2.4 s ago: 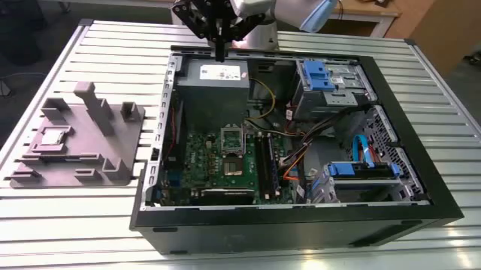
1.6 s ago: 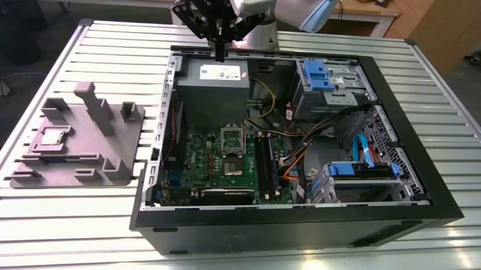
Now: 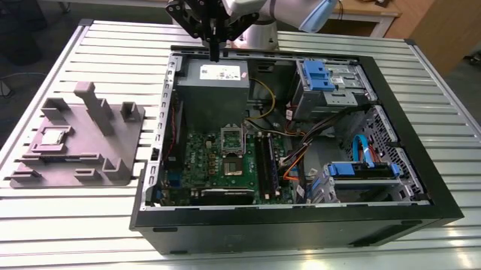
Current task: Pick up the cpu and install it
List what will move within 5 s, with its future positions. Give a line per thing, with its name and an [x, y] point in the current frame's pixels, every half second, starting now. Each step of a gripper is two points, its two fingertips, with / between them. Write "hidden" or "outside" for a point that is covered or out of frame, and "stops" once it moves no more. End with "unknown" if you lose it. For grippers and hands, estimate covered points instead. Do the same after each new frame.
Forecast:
black robot gripper: [213, 61]/[216, 61] [209, 61]/[214, 61] [207, 62]/[212, 62] [206, 62]/[210, 62] [204, 62]/[209, 62] [203, 62]/[208, 62] [203, 62]/[207, 62] [202, 62]/[206, 62] [200, 62]/[204, 62] stops

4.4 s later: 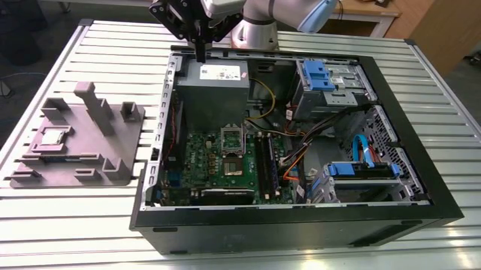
black robot gripper: [199, 62]/[203, 62] [198, 62]/[202, 62] [197, 62]/[201, 62] [196, 62]/[200, 62] [195, 62]/[199, 62] [194, 62]/[198, 62] [193, 62]/[197, 62] [192, 62]/[196, 62] stops

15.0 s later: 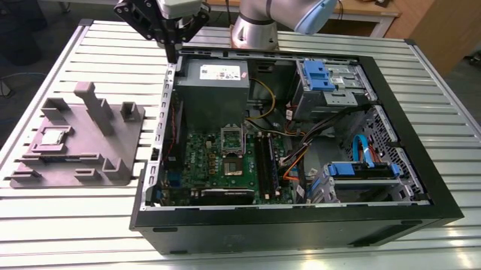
black robot gripper: [171, 63]/[174, 63] [170, 63]/[174, 63] [168, 63]/[173, 63] [167, 63]/[171, 63] [165, 63]/[170, 63] [164, 63]/[168, 63] [162, 63]/[167, 63] [162, 63]/[165, 63] stops

